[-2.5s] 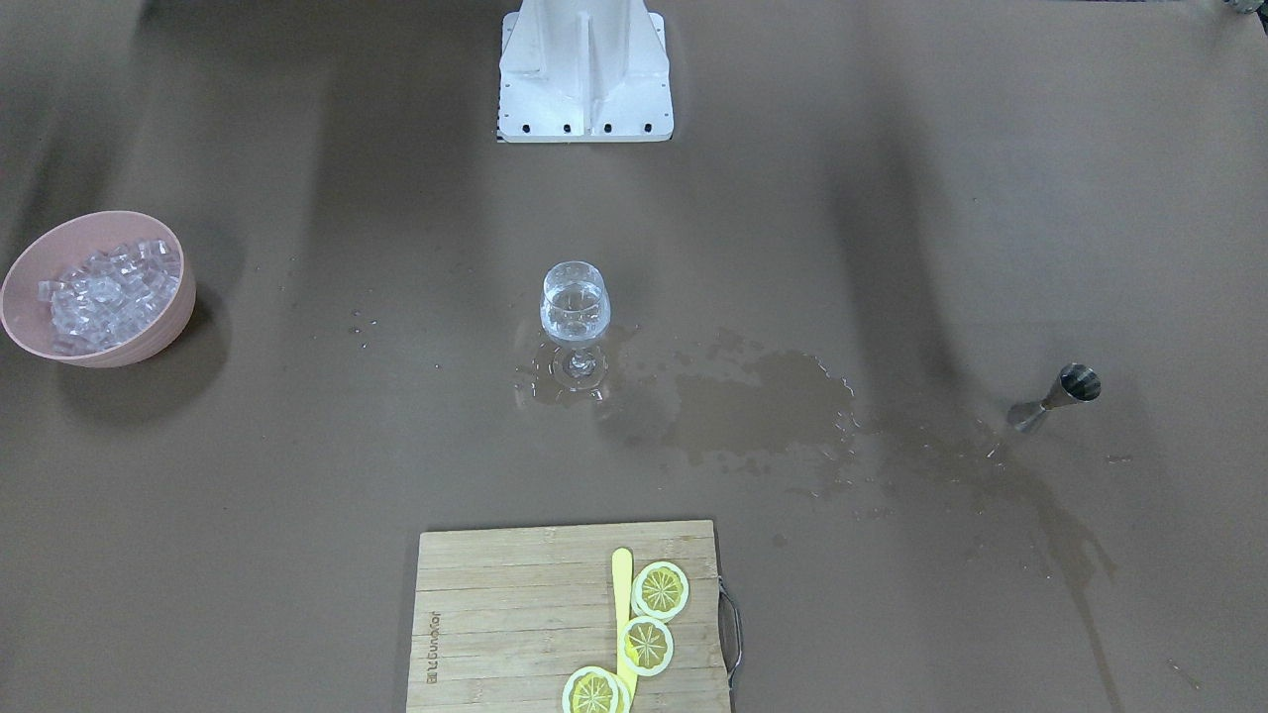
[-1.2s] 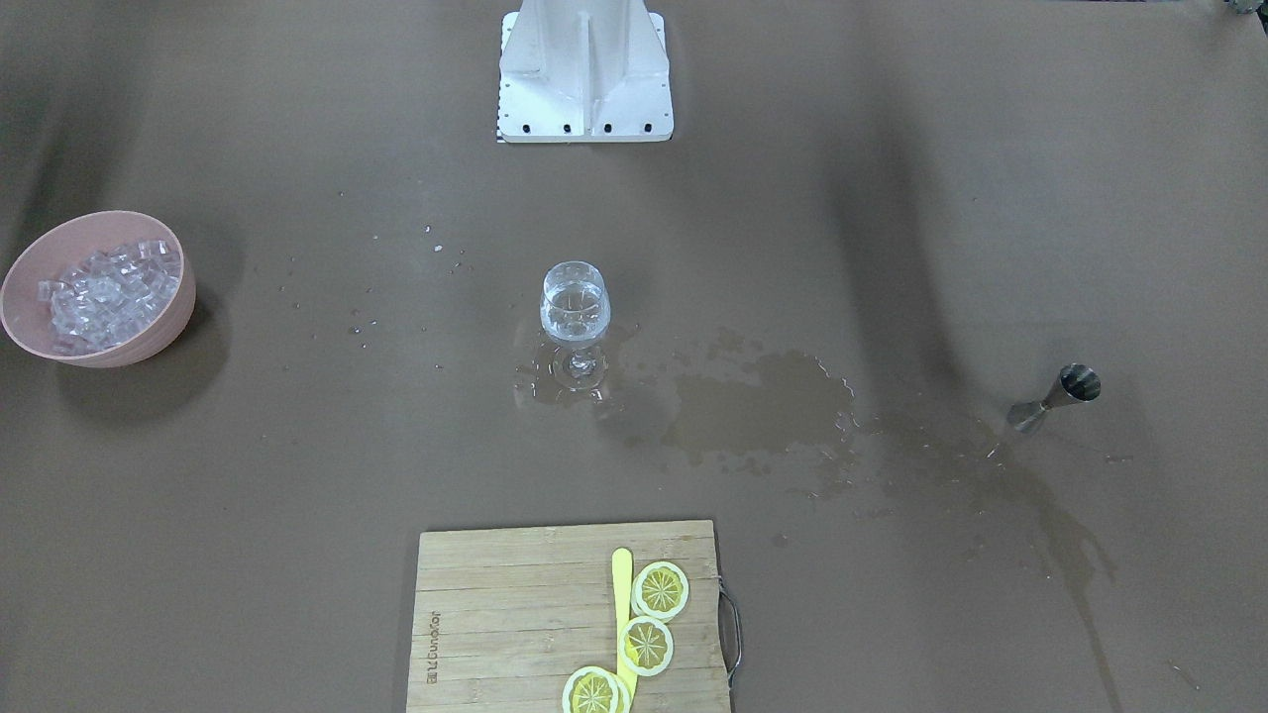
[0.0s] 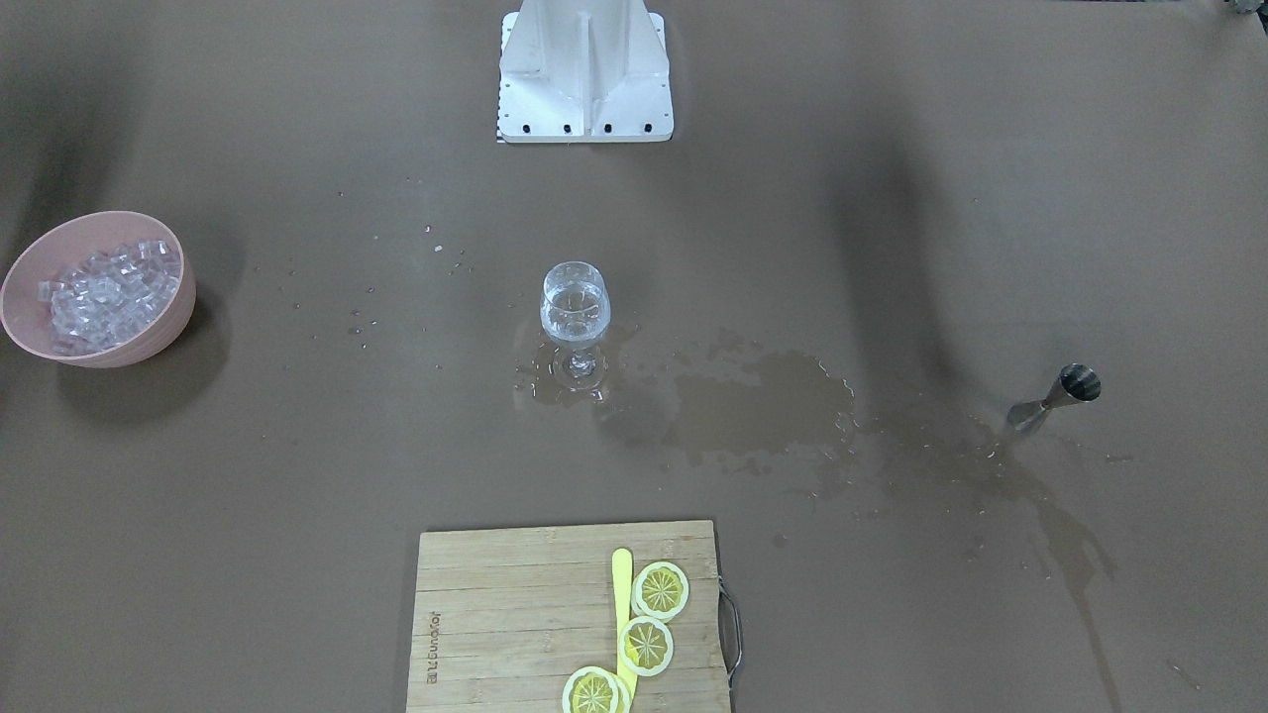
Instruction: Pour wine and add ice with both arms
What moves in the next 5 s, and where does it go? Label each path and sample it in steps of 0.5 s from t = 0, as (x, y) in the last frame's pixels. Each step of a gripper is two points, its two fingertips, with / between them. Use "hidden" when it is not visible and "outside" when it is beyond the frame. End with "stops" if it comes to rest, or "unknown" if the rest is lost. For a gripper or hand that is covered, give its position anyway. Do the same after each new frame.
robot's left gripper: outside outside outside/(1260, 305) (1225, 375)/(1146, 342) (1193, 373)/(1114, 336) (1163, 364)/(1087, 330) (1128, 368)/(1056, 338) (1104, 378)/(1035, 352) (1097, 396)/(1026, 374) (1074, 404)/(1004, 384) (1067, 411)/(998, 391)

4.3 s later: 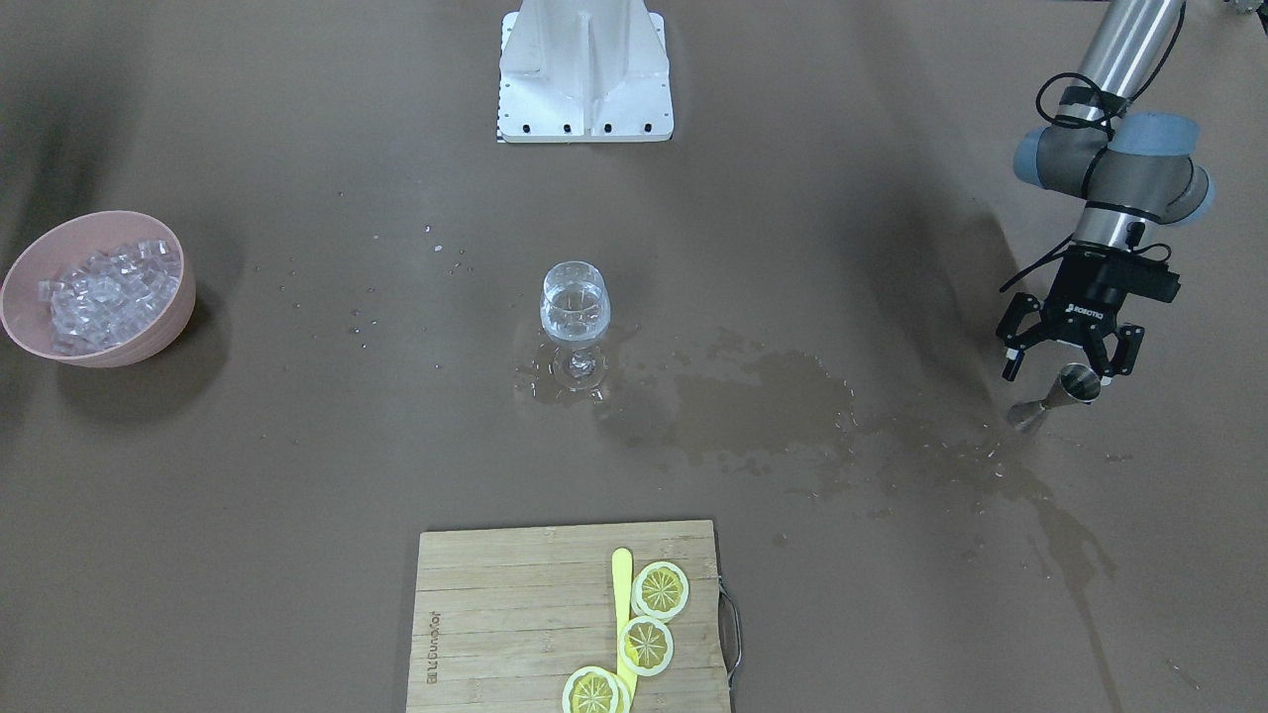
steel jigger: (1054, 398) (1054, 398) (1054, 398) (1054, 398) (1058, 397) (1065, 395) (1063, 390) (1025, 367) (987, 344) (949, 331) (915, 329)
robot's left gripper: (1080, 402)/(1010, 381) (1071, 407)/(1001, 387) (1067, 413)/(999, 396) (1077, 417)/(1011, 402) (1084, 423)/(1028, 410) (1071, 423)/(1037, 416) (1059, 415)/(1043, 411) (1035, 405)/(1019, 399) (990, 376)/(974, 367) (933, 368)/(917, 357) (892, 377)/(874, 365)

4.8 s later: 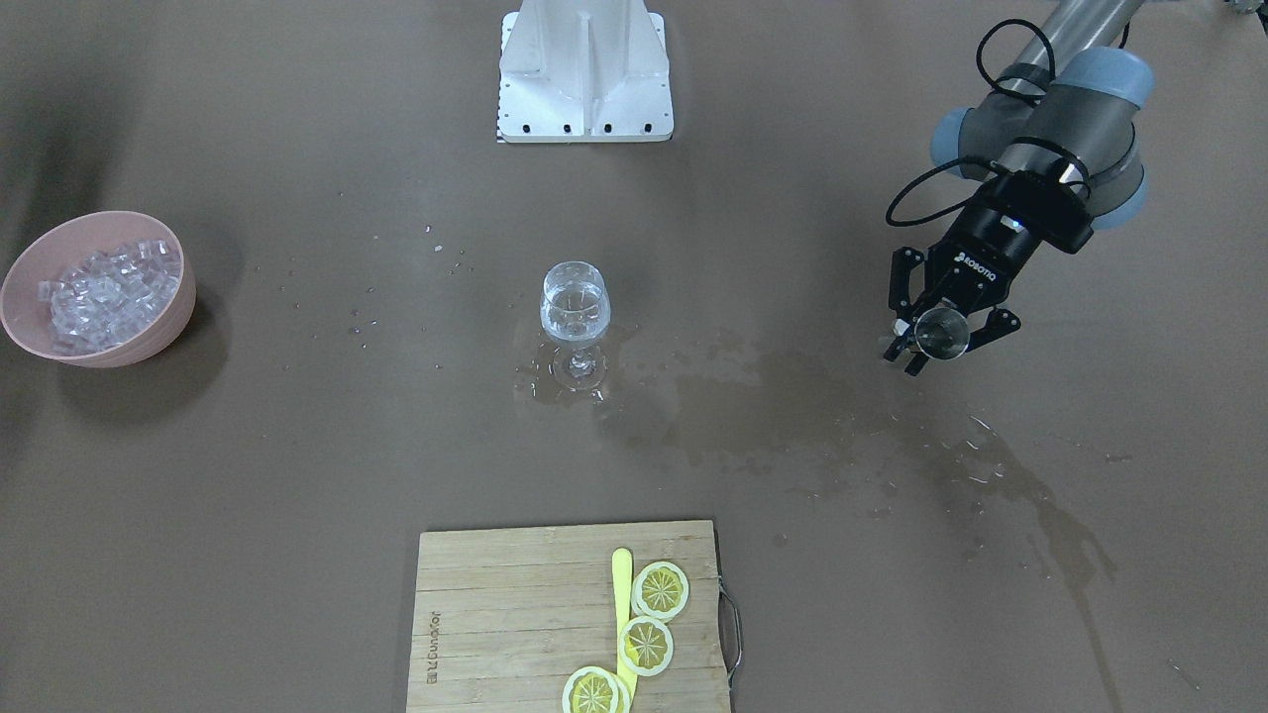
steel jigger: (925, 331) (892, 327) (858, 322) (795, 315) (710, 301) (659, 293) (640, 287) (640, 288) (647, 291) stops
robot's left gripper: (906, 375)/(889, 364) (861, 371)/(843, 359) (843, 372)/(826, 359) (764, 361)/(746, 351) (692, 340)/(675, 331) (653, 331)/(639, 324) (639, 322)/(627, 319) (642, 325)/(633, 324) (645, 327)/(639, 327) (655, 328)/(651, 330) (646, 313)/(644, 316)

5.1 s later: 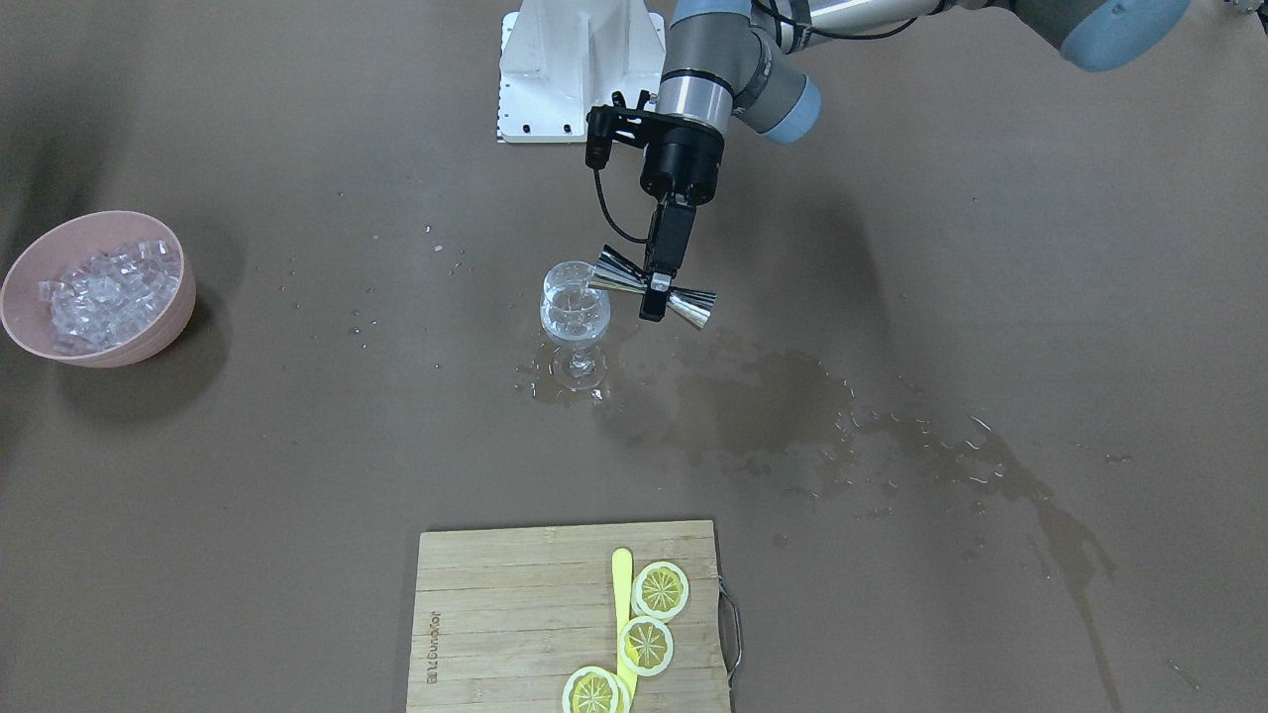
steel jigger: (652, 287) (649, 265) (645, 243) (705, 260) (824, 315) (944, 388) (1066, 473) (1118, 501) (1132, 498) stops
robot's left gripper: (641, 308)/(640, 312) (636, 297)/(637, 302) (629, 267)/(626, 274) (700, 293)/(683, 296) (817, 360)/(795, 360) (962, 455)/(942, 454) (1066, 516)/(1048, 518) (1122, 518)/(1105, 519) (1139, 516)/(1122, 518) (1140, 515)/(1122, 517) (1143, 510)/(1109, 514)
robot's right gripper: outside outside outside outside outside (44, 299)/outside (87, 283)/(3, 308) stops

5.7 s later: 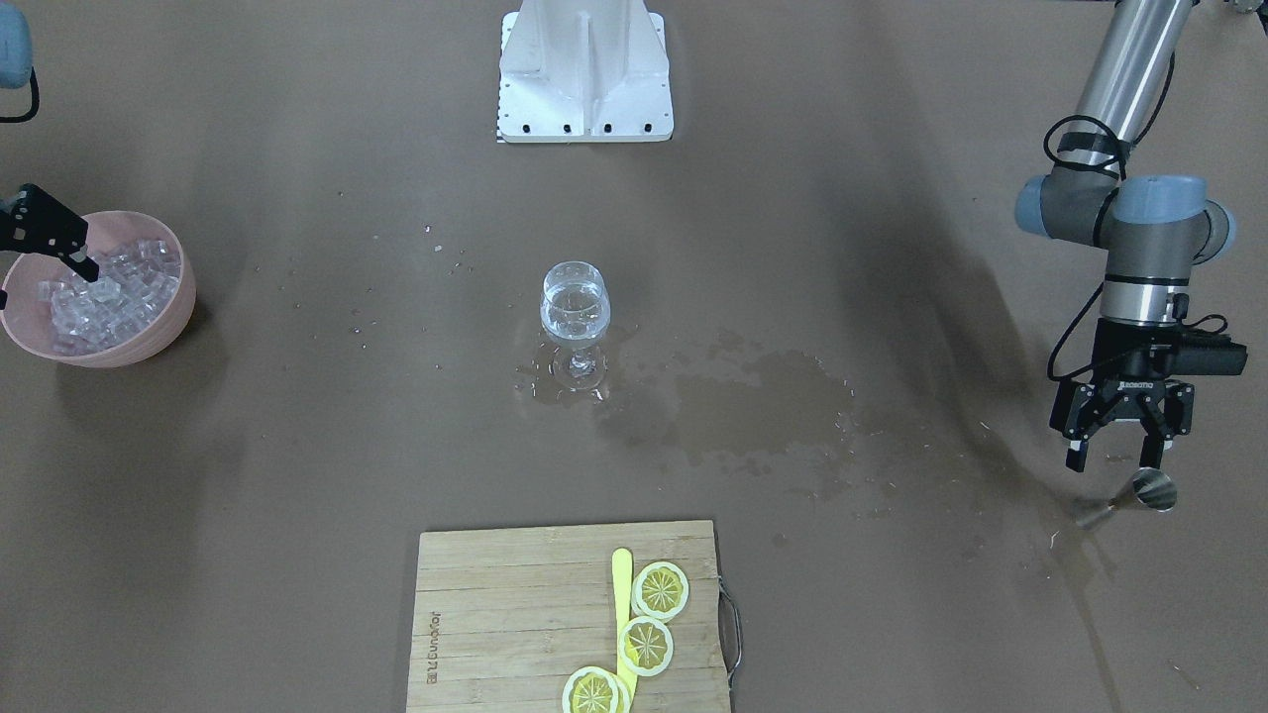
clear ice cube: (125, 277) (125, 277) (125, 277) (125, 277) (125, 277) (125, 277) (125, 277) (125, 277) (146, 276) (231, 271) (342, 265)
robot's left gripper: (1146, 472)/(1076, 473) (1198, 419)/(1132, 414) outside/(1221, 355) outside/(1213, 322) outside/(1227, 310) outside/(1250, 293) outside/(1261, 288) outside/(1266, 287) outside/(1265, 276) outside/(1262, 271) outside/(1259, 266)
robot's right gripper: (93, 279)/(8, 304) (88, 282)/(2, 305) (97, 287)/(11, 308) (122, 284)/(39, 305) (138, 281)/(59, 302) (138, 277)/(70, 295) (138, 279)/(86, 292) (127, 286)/(105, 291) (158, 275)/(136, 282) (320, 259)/(296, 265) (472, 243)/(449, 248)

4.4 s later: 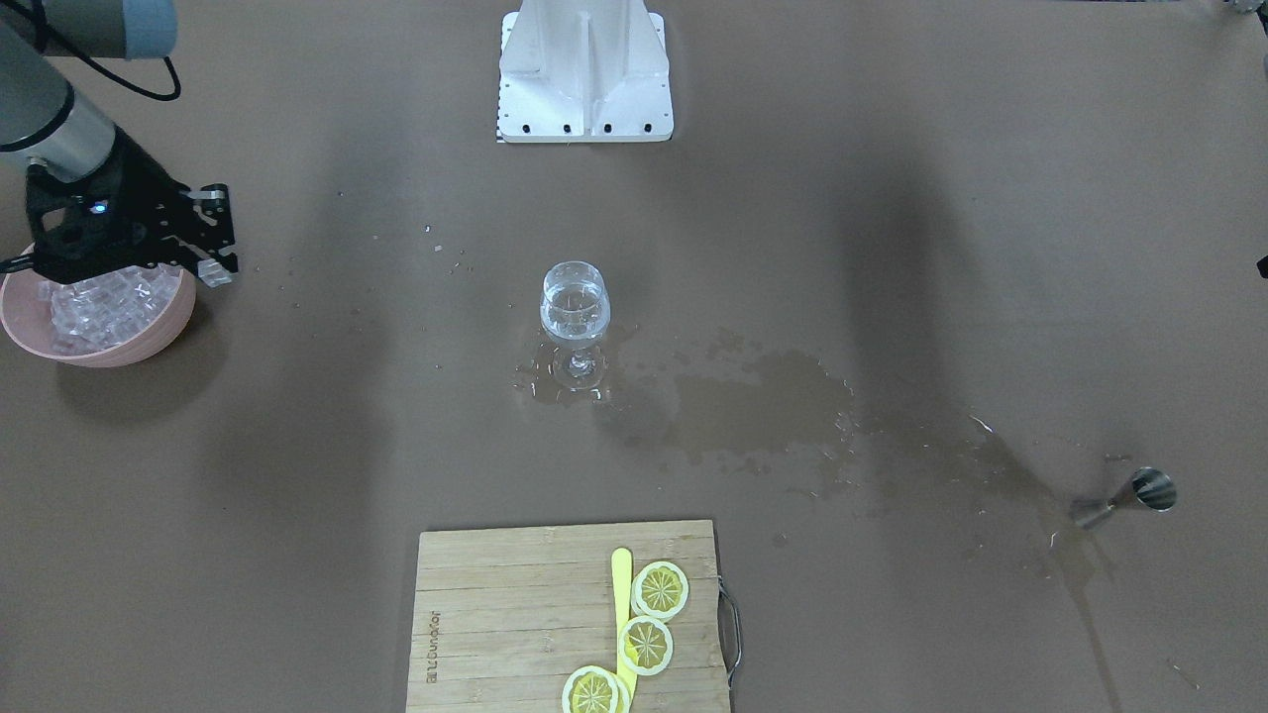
clear ice cube: (214, 271) (325, 266) (436, 261) (546, 256) (558, 272) (566, 290) (574, 308) stops
robot's left gripper: outside/(1263, 272) outside/(1259, 266) outside/(1257, 263) outside/(1257, 263) outside/(1257, 262) outside/(1257, 263) outside/(1260, 265) outside/(1262, 262) outside/(1260, 252) outside/(1264, 245) outside
robot's right gripper: (286, 264)/(263, 270) (453, 243)/(430, 249) (550, 252)/(526, 256) (571, 263)/(547, 267) (585, 276)/(547, 284) (581, 273)/(496, 288) (334, 301)/(247, 322) outside outside outside outside

